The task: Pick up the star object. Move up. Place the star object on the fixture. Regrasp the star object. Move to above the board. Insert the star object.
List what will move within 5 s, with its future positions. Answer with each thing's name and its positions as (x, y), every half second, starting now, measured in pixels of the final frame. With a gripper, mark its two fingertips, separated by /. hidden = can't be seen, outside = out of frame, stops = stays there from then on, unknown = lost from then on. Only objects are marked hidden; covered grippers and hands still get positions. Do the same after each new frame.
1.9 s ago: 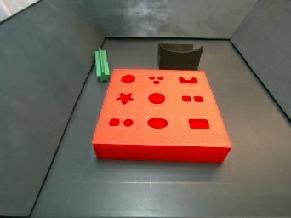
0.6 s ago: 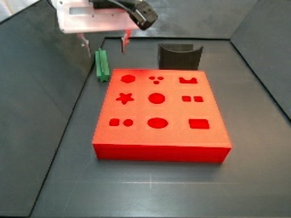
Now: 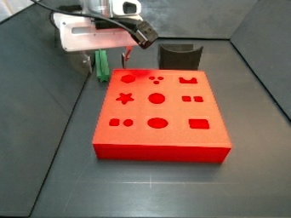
green star peg: (102, 65) (102, 65) (102, 65) (103, 65) (103, 65) (102, 59) (101, 49) (100, 40) (98, 23) (98, 10) (111, 10)
gripper: (123, 68)/(95, 72) (120, 73)/(92, 77) (120, 73)/(92, 77) (113, 73)/(100, 75) (113, 73)/(100, 75) (112, 73)/(100, 75) (112, 61)/(98, 63) (111, 49)/(97, 51) (109, 32)/(94, 33) (107, 13)/(91, 15) (119, 18)/(104, 18)

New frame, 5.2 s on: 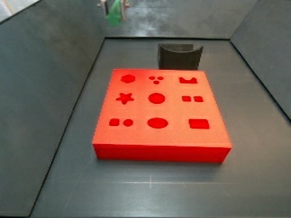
green star peg: (115, 10) (133, 11) (149, 10) (163, 7) (175, 8) (182, 13) (181, 19) (179, 40) (179, 43) (179, 46) (179, 46)
gripper: (126, 20)/(111, 20) (140, 23)/(126, 23) (157, 20)/(143, 21) (172, 11)/(157, 12) (185, 9)/(170, 10) (195, 9)/(180, 9) (194, 13)/(179, 12) (190, 37)/(177, 37) (198, 45)/(168, 45) (204, 24)/(171, 24) (211, 1)/(176, 1)

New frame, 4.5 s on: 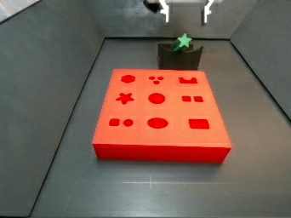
gripper: (204, 24)/(171, 24) (211, 1)/(176, 1) outside outside outside outside outside outside outside (204, 13)/(173, 13) (200, 37)/(171, 38)

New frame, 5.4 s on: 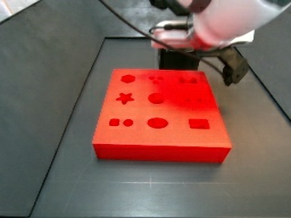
green star peg: hidden hidden (192, 18) (194, 3) hidden hidden hidden (146, 4) (143, 8) (140, 11) (137, 16)
gripper: (197, 51)/(169, 51) (195, 42)/(182, 42) (204, 20)/(189, 19) outside outside outside outside outside outside outside outside

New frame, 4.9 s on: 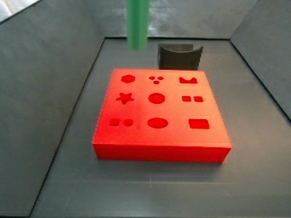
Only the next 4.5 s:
green star peg: (138, 15) (135, 24) (131, 33) (128, 42) (125, 51) (122, 58) (121, 62) (120, 64) (121, 65) (125, 79)
gripper: outside (141, 7)/(116, 3) (139, 28)/(116, 24) (135, 40)/(114, 35) (130, 55)/(112, 49) (128, 58)/(110, 52) (127, 62)/(109, 56) (125, 63)/(108, 56) (126, 63)/(110, 56) (132, 78)/(117, 71)

